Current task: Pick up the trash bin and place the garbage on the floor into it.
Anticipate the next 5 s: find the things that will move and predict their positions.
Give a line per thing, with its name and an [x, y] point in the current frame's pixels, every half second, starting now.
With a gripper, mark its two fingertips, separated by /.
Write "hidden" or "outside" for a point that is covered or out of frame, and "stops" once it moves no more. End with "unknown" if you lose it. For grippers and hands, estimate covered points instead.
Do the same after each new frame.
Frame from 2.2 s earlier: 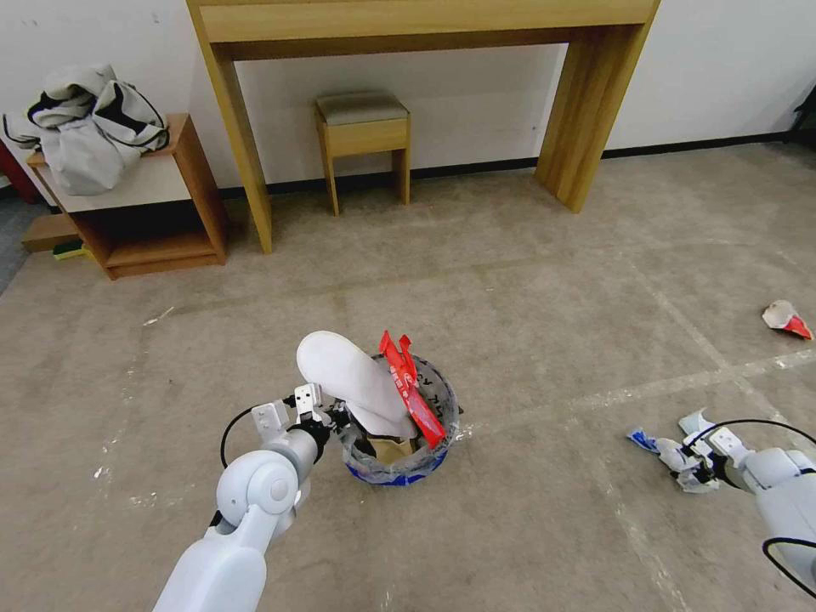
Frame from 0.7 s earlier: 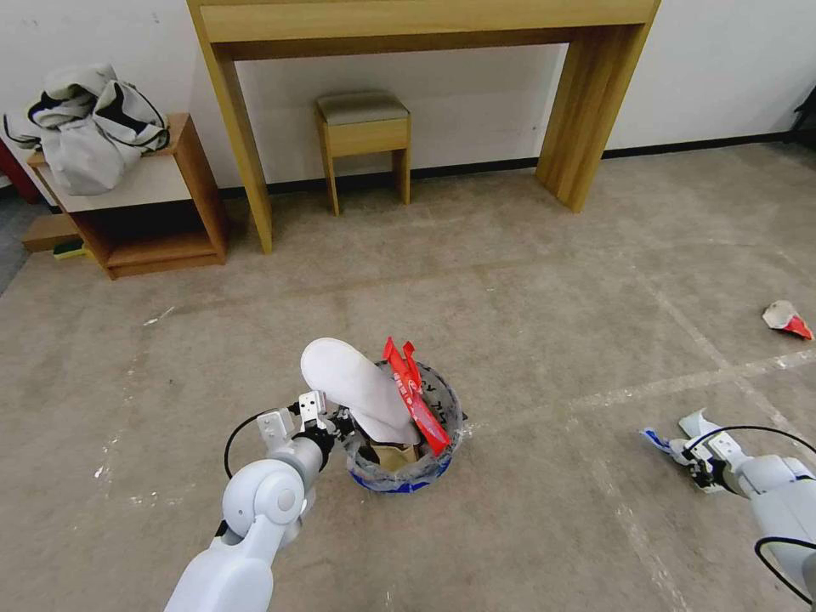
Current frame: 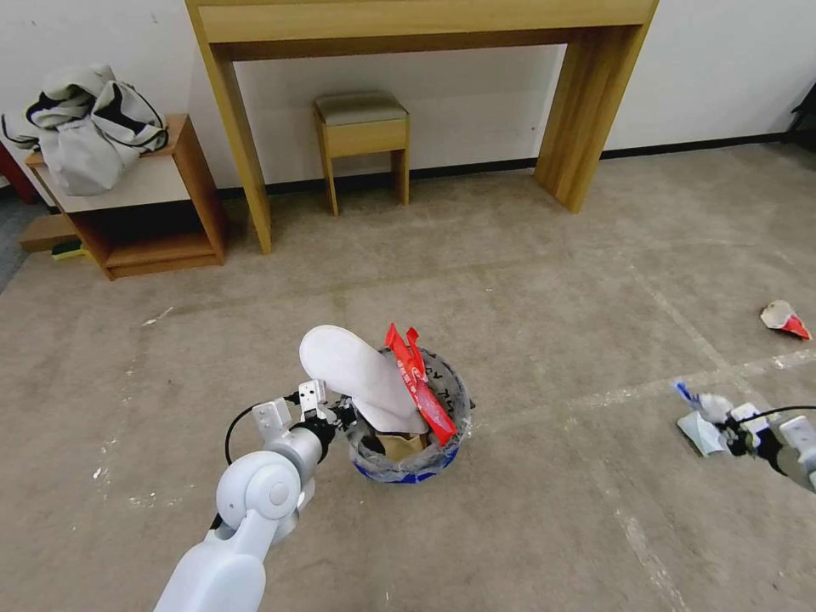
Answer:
blue trash bin with liner: [409, 417] [413, 425] [425, 418] [420, 425] [422, 426] [420, 424] [423, 424] [435, 427] [449, 432] stops
blue and white plastic wrapper: [708, 411] [648, 333] [603, 283] [543, 311] [498, 342] [485, 387] [473, 417] [464, 428] [462, 431] [456, 425] [455, 420]
white slipper: [362, 379] [365, 386] [376, 380] [374, 387] [377, 389] [376, 387] [378, 387] [384, 389] [394, 393] stops
red wrapper: [421, 384] [426, 390] [436, 385] [434, 392] [436, 393] [433, 390] [435, 388] [441, 386] [446, 393] [450, 417] [449, 417]
robot's left gripper: [358, 396]/[359, 395] [361, 402]/[362, 402] [372, 397]/[373, 397] [370, 404]/[371, 403] [372, 402]/[372, 402] [370, 401]/[370, 401] [375, 401]/[376, 401] [383, 405]/[384, 405] [396, 411]/[396, 410] stops
robot's right gripper: [718, 423]/[718, 423] [636, 338]/[636, 338] [589, 296]/[589, 296] [528, 319]/[528, 319] [484, 352]/[484, 352] [470, 403]/[469, 403] [464, 432]/[464, 432] [455, 440]/[455, 440] [452, 440]/[452, 440] [460, 423]/[453, 441] [468, 411]/[448, 461]

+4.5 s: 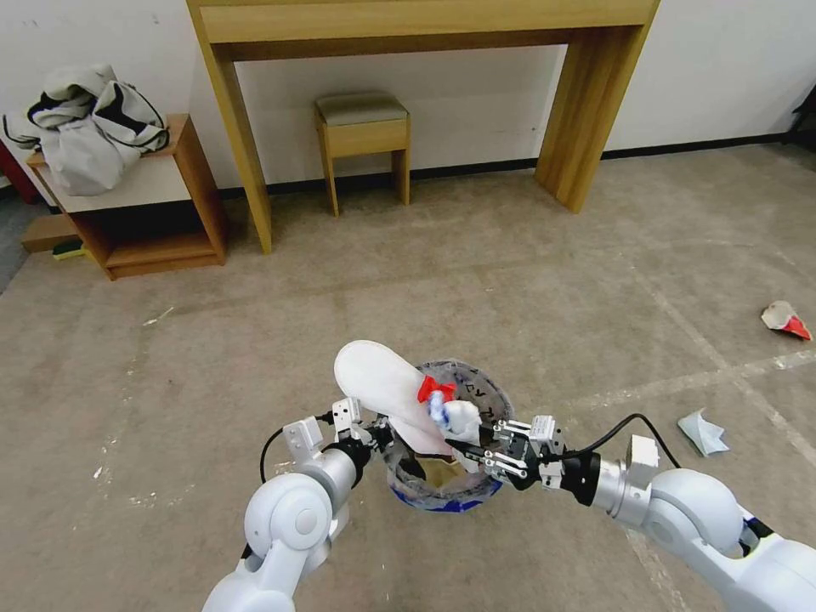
blue trash bin with liner: [449, 436] [446, 435] [442, 435] [442, 432] [442, 429] [442, 426] [444, 427] [441, 431] [431, 422] [421, 412] [415, 411]
blue and white plastic wrapper: [456, 425] [455, 420] [454, 416] [452, 415] [451, 414] [449, 413] [437, 439] [441, 431] [431, 422] [422, 411] [417, 412]
white slipper: [394, 397] [391, 395] [388, 394] [388, 392] [388, 390] [388, 388] [389, 389] [388, 391] [377, 384] [368, 374] [364, 373]
red wrapper: [450, 417] [449, 417] [447, 417] [447, 414] [447, 411] [446, 408] [446, 407] [446, 408] [436, 398] [426, 388] [420, 387]
robot's left gripper: [395, 415]/[396, 415] [392, 415]/[393, 414] [390, 413]/[391, 413] [389, 412]/[390, 411] [390, 409]/[391, 409] [391, 406]/[392, 406] [392, 408]/[392, 408] [389, 411]/[390, 410] [379, 401]/[380, 401] [370, 389]/[371, 389] [361, 391]/[362, 391]
robot's right gripper: [460, 423]/[453, 441] [468, 411]/[448, 461] [463, 407]/[441, 458] [459, 414]/[440, 465] [461, 413]/[444, 464] [460, 404]/[439, 442] [465, 409]/[443, 450] [474, 375]/[449, 408] [550, 328]/[516, 345] [603, 336]/[562, 345] [617, 358]/[574, 367]

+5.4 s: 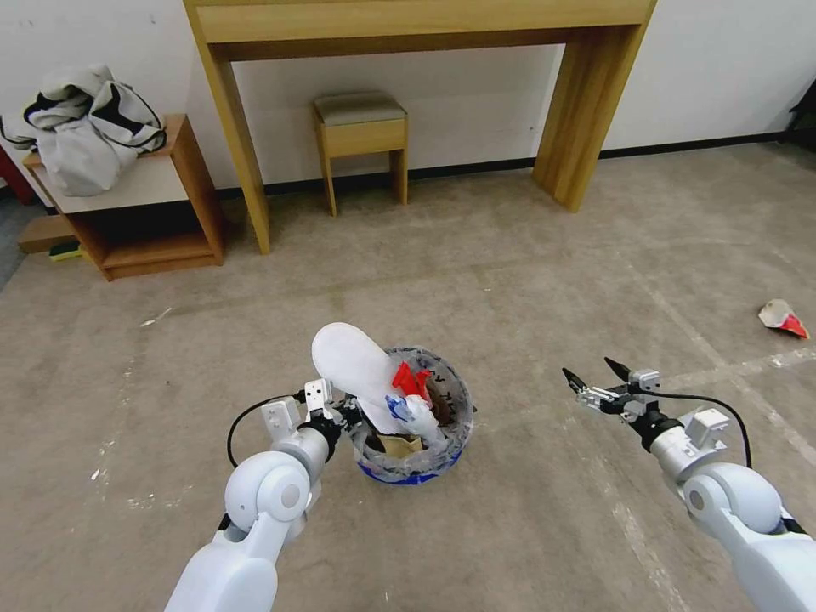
light blue crumpled paper: [700, 433] [667, 409] [668, 409] [674, 427] hidden hidden [651, 433] [635, 425] [637, 425] [637, 425] [629, 420]
robot's right gripper: [609, 360]/[567, 370] [610, 363]/[568, 372] [609, 364]/[568, 373] [612, 365]/[571, 373] [620, 366]/[578, 372] [622, 368]/[579, 375] [622, 370]/[580, 377] [630, 370]/[587, 377] [630, 377]/[588, 384] [670, 369]/[624, 375] [674, 370]/[627, 377]

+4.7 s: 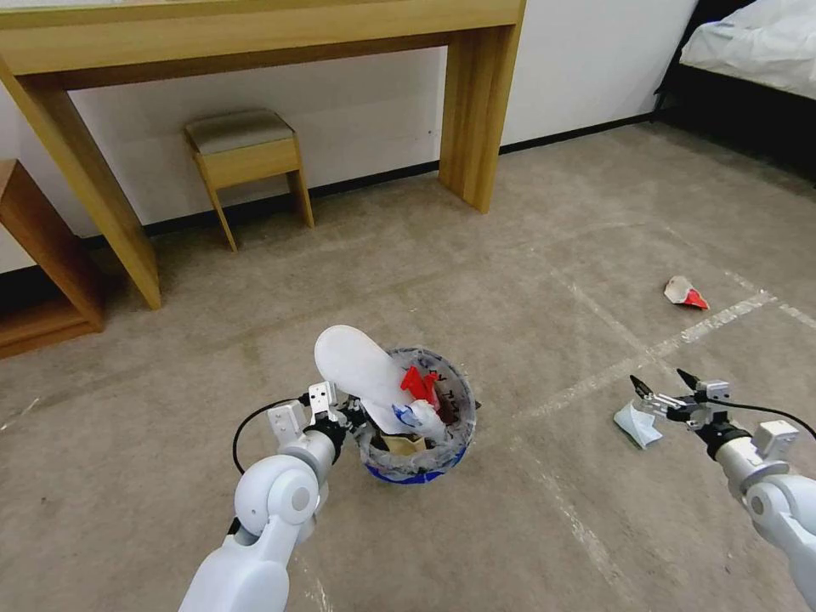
blue trash bin with liner: [416, 416] [413, 414] [411, 413] [409, 411] [407, 411] [403, 411] [397, 410] [391, 407] stops
blue and white plastic wrapper: [421, 419] [418, 418] [416, 417] [414, 415] [412, 415] [409, 415] [402, 415] stops
light blue crumpled paper: [637, 425] [624, 417] [624, 420] [625, 424] [635, 445] [656, 491] [663, 508] stops
white slipper: [366, 379] [363, 377] [361, 376] [358, 375] [356, 375] [354, 375] [349, 375] stops
red wrapper: [423, 394] [421, 391] [419, 390] [417, 389] [415, 389] [412, 389] [405, 389] stops
robot's left gripper: [363, 396]/[364, 396] [361, 395]/[362, 395] [360, 394]/[361, 394] [360, 394]/[361, 394] [355, 394]/[356, 394] [355, 394]/[356, 394] [348, 394]/[349, 394] [341, 389]/[341, 389] stops
robot's right gripper: [682, 371]/[635, 377] [669, 373]/[622, 379] [668, 373]/[621, 380] [661, 376]/[617, 383] [661, 376]/[616, 382] [673, 379]/[627, 385] [696, 395]/[649, 403] [731, 447]/[686, 467] [736, 493]/[683, 496] [713, 519]/[659, 509] [683, 509]/[633, 499]

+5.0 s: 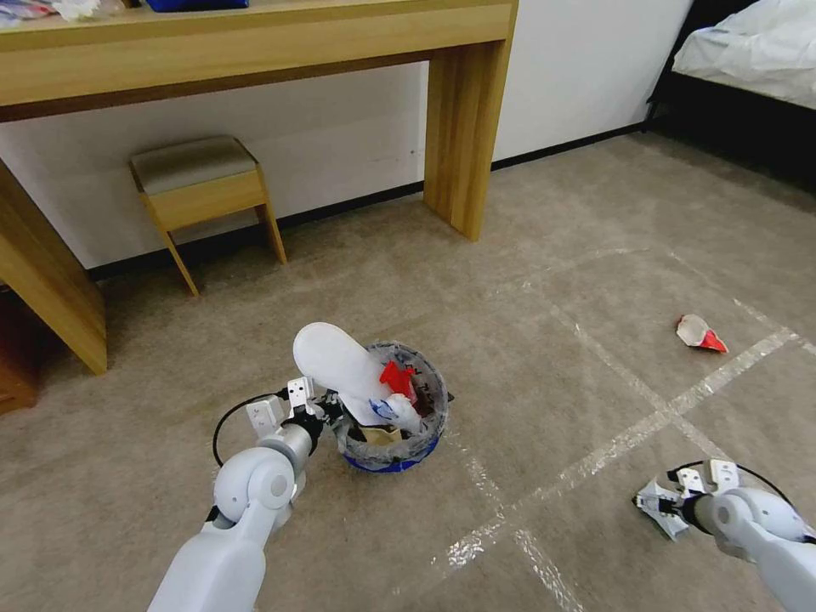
blue trash bin with liner: [391, 407] [391, 406] [391, 406] [395, 407] [400, 410] [407, 414] [419, 421] [438, 431] [461, 441] [477, 445] [474, 445]
blue and white plastic wrapper: [396, 412] [398, 411] [399, 411] [402, 412] [406, 416] [412, 420] [425, 427] [444, 435] [467, 446] [482, 450] [479, 450]
light blue crumpled paper: [664, 510] [668, 508] [672, 507] [660, 466] [639, 398] [617, 330] [567, 288] [494, 316] [457, 358] [451, 375] [455, 375]
white slipper: [343, 374] [344, 373] [345, 372] [347, 373] [351, 373] [356, 375] [369, 380] [388, 385] [412, 391] [426, 394] [425, 394]
red wrapper: [400, 386] [401, 386] [403, 385] [406, 386] [411, 388] [418, 392] [431, 399] [451, 407] [476, 417] [491, 419] [490, 418]
robot's left gripper: [342, 390]/[342, 390] [340, 391]/[341, 390] [339, 391]/[340, 391] [350, 388]/[351, 388] [347, 387]/[348, 387] [357, 393]/[358, 393] [367, 397]/[368, 396] [389, 404]/[390, 404] [407, 410]/[408, 410] [421, 413]/[422, 413] [419, 413]/[420, 412]
robot's right gripper: [683, 509]/[633, 499] [692, 513]/[641, 503] [666, 506]/[643, 502] [683, 487]/[683, 487] [667, 405]/[667, 405] [613, 328]/[613, 328] [560, 282]/[560, 282] [474, 330]/[473, 331] [444, 373]/[444, 373] [444, 386]/[444, 386] [454, 378]/[441, 396]

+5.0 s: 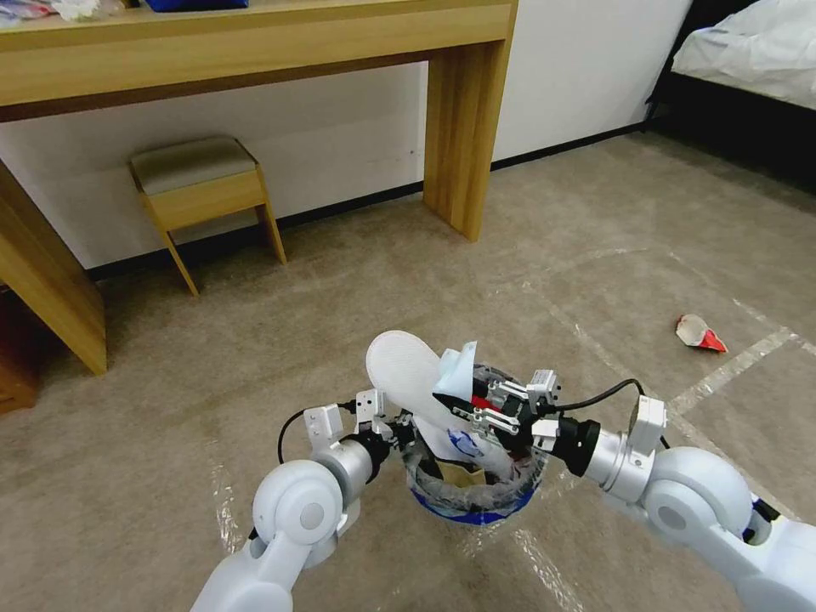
blue trash bin with liner: [474, 445] [465, 437] [462, 436] [456, 433] [434, 431] [429, 427] [431, 426] [431, 425] [423, 421] [413, 414] [405, 405]
blue and white plastic wrapper: [479, 450] [471, 441] [466, 439] [461, 439] [438, 438] [433, 432] [435, 431] [436, 430] [428, 427] [418, 420] [409, 411]
light blue crumpled paper: [455, 375] [441, 403] [429, 395] [422, 393] [402, 394] [398, 391] [399, 390] [399, 389] [392, 387] [383, 380] [376, 372]
white slipper: [425, 394] [416, 389] [411, 388] [406, 387] [387, 387] [383, 385] [384, 384] [383, 384] [376, 381] [366, 373] [358, 365]
red wrapper: [490, 418] [482, 409] [479, 410] [473, 406] [447, 406] [441, 403] [442, 402] [442, 401] [436, 397] [426, 390] [417, 381]
robot's left gripper: [419, 413]/[420, 412] [412, 408]/[414, 408] [409, 407]/[410, 407] [409, 407]/[409, 407] [391, 402]/[392, 402] [376, 402]/[377, 401] [379, 401]/[380, 401] [378, 401]/[379, 401] [371, 401]/[372, 401] [359, 392]/[360, 392] [354, 384]/[355, 383]
robot's right gripper: [454, 378]/[441, 396] [464, 373]/[436, 414] [462, 381]/[435, 430] [469, 363]/[441, 413] [513, 326]/[478, 360] [551, 316]/[514, 337] [553, 318]/[516, 338] [564, 314]/[526, 333] [586, 317]/[543, 330] [662, 350]/[608, 350] [673, 356]/[617, 356]

